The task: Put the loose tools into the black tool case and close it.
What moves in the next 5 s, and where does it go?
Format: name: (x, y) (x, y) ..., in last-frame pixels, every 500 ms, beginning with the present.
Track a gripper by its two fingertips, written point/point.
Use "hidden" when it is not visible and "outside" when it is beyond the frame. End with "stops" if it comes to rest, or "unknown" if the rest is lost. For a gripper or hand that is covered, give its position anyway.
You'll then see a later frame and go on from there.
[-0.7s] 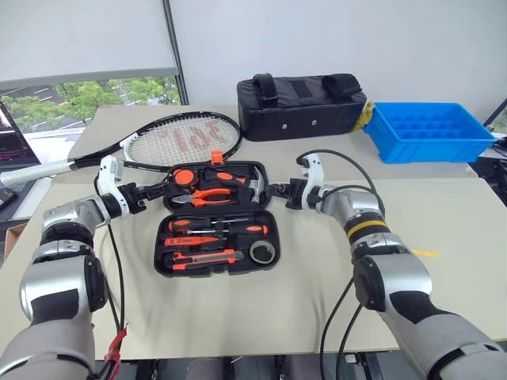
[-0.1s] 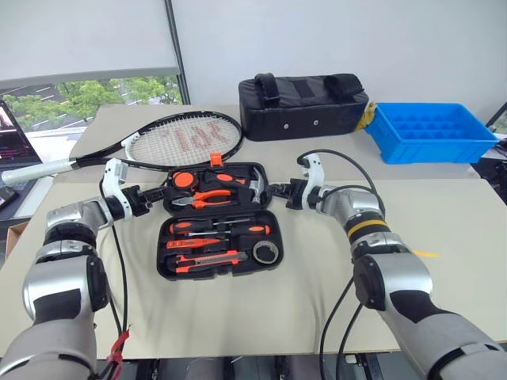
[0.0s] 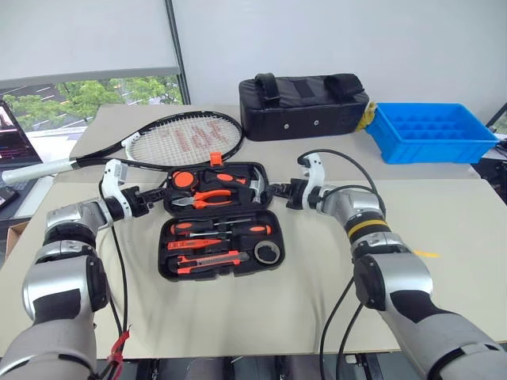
black tool case: (220, 219) (236, 211) (252, 203) (253, 207) (249, 191) (251, 213) (251, 219) (245, 203) (246, 196) stops
left gripper: (172, 192)/(170, 189) (183, 186)/(181, 184) (195, 181)/(193, 178) (193, 187)/(191, 184) (189, 176)/(185, 172) (189, 217)/(181, 205) (175, 220)/(157, 194) (212, 224)/(198, 187) (243, 208)/(230, 188) stops
right gripper: (265, 190)/(266, 187) (281, 184)/(283, 181) (298, 178)/(300, 175) (303, 185)/(307, 182) (304, 173)/(308, 168) (311, 204)/(318, 188) (305, 268)/(312, 239) (280, 230)/(294, 208) (280, 226)/(298, 208) (256, 223)/(274, 207) (260, 223)/(270, 215)

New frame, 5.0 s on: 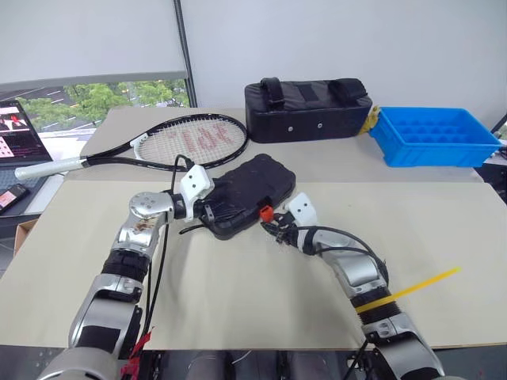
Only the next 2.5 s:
right gripper: (260, 223)/(270, 215) (260, 220)/(271, 211) (261, 216)/(272, 208) (267, 218)/(278, 208) (266, 214)/(271, 209) (271, 216)/(274, 213)

